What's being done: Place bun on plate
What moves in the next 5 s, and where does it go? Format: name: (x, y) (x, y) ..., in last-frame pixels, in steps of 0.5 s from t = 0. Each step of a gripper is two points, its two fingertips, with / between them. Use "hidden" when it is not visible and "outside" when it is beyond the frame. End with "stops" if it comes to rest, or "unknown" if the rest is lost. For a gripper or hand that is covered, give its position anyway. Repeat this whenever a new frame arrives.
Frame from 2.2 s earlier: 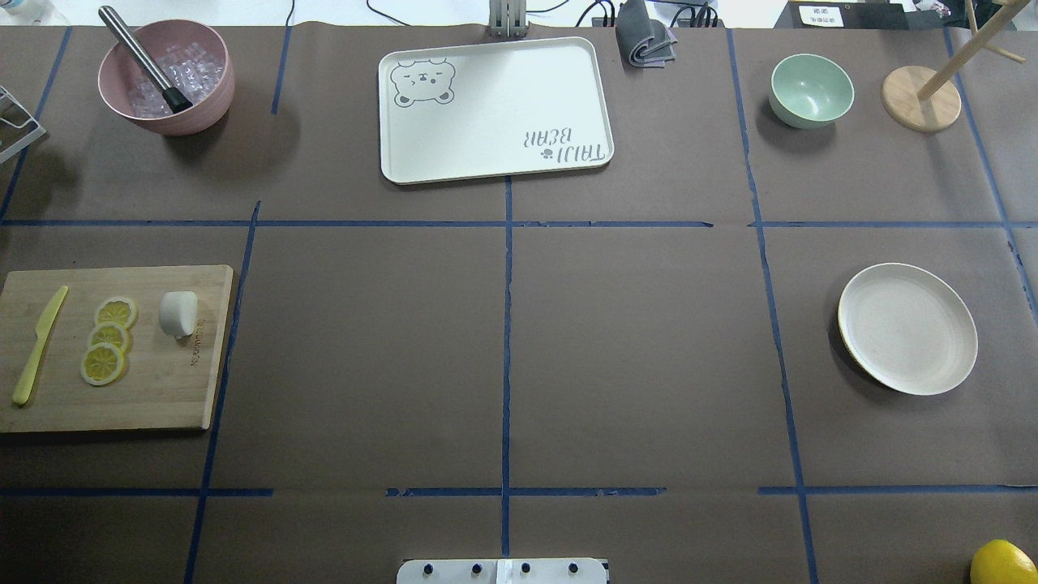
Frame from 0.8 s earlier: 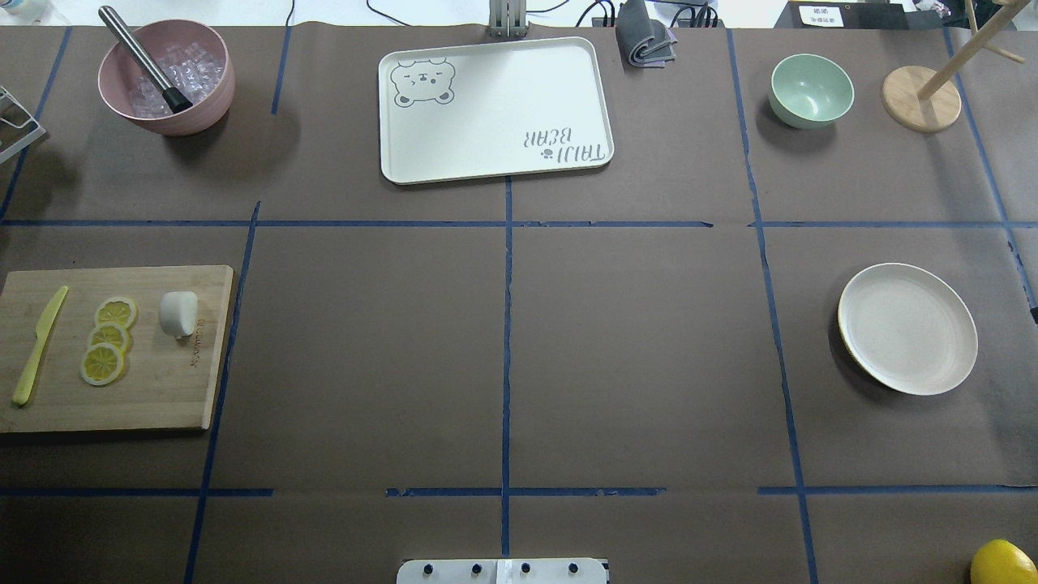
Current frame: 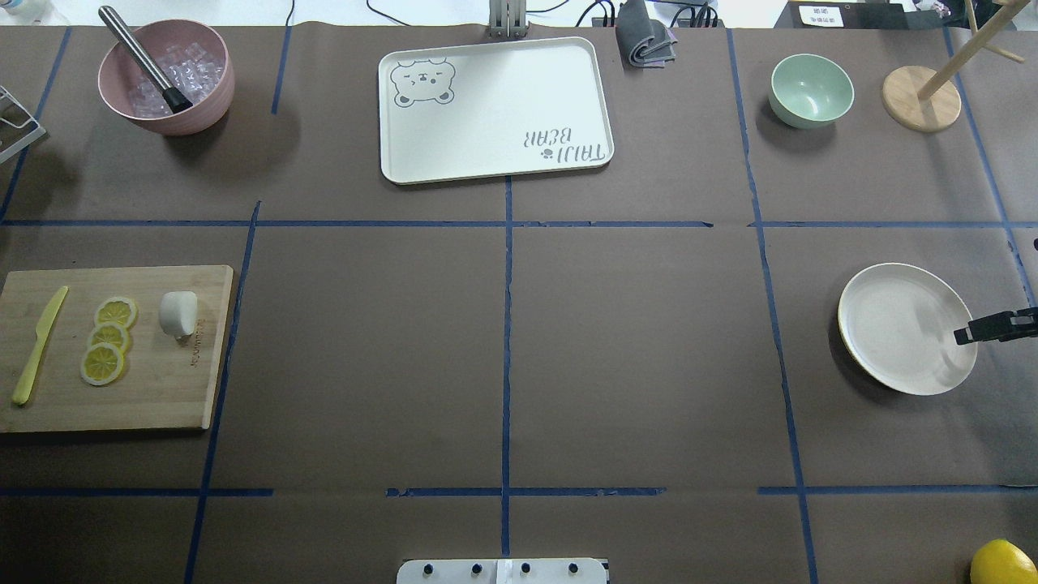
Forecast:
round cream plate: (907, 328) (906, 329) (900, 336) (839, 321) (693, 296) (565, 298) (490, 319) stops
robot's right gripper: (956, 338)/(998, 334) (946, 337)/(979, 337) (951, 335)/(955, 335) (906, 317)/(908, 316) (753, 289)/(755, 290) (604, 302)/(606, 303) (551, 328)/(554, 329) (562, 318)/(597, 324) (687, 255)/(752, 248) (928, 254)/(988, 226) outside

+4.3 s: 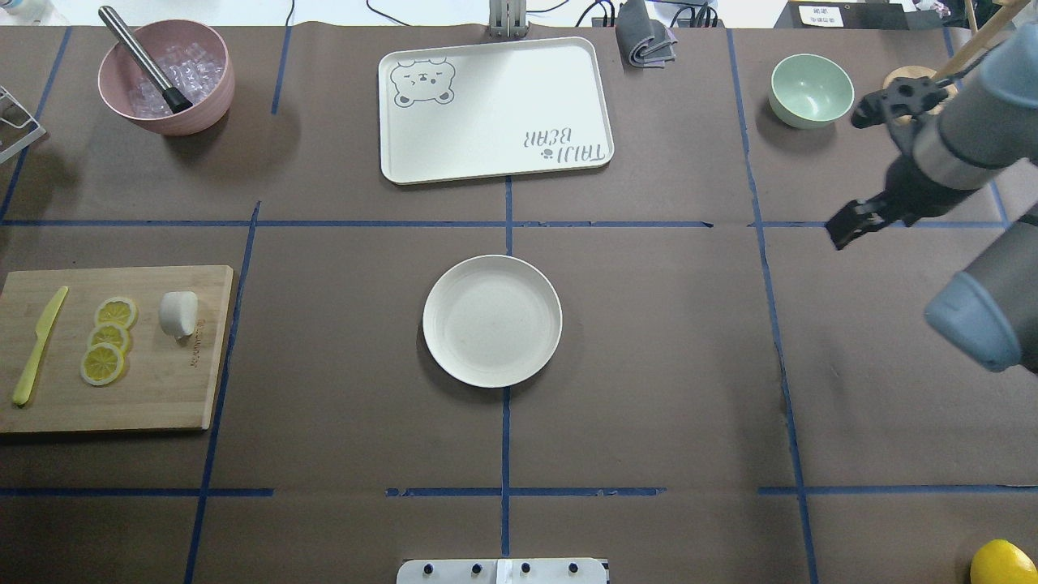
white steamed bun: (178, 313) (178, 313) (178, 313) (178, 313) (178, 313) (178, 313) (178, 313) (185, 312) (243, 298) (380, 300) (470, 314)
robot's left gripper: outside outside outside outside (48, 251)/(112, 253) (130, 302)/(192, 304) (154, 320)/(211, 324) (185, 321)/(203, 322) (241, 296)/(248, 296) (388, 308)/(397, 306) (492, 319)/(504, 317)
robot's right gripper: (831, 245)/(895, 224) outside outside outside stops

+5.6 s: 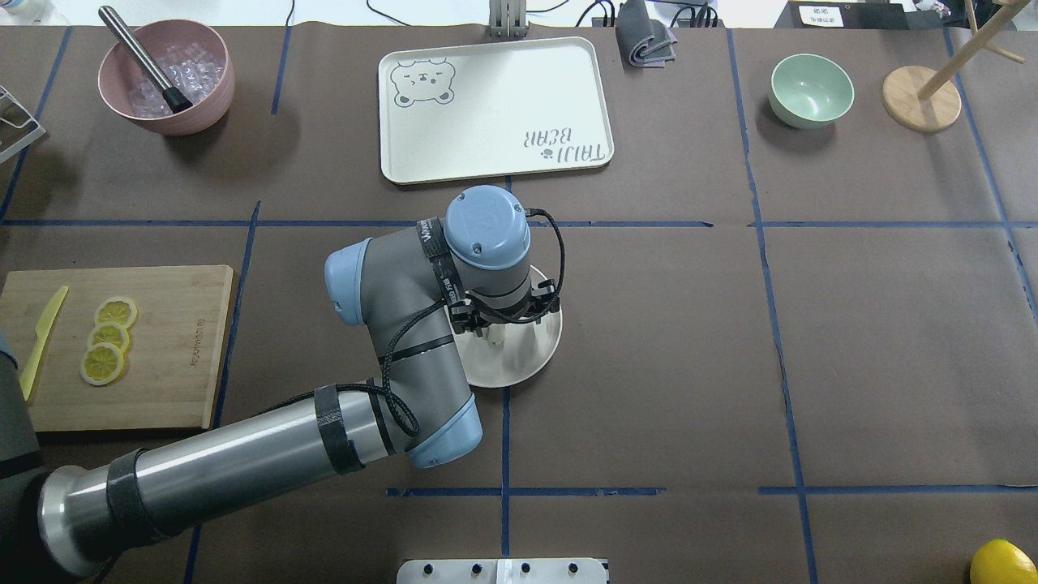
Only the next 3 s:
robot's left gripper: (480, 328)/(532, 317) (459, 312)/(518, 302) (328, 279)/(389, 285) (89, 246)/(147, 264) outside outside outside

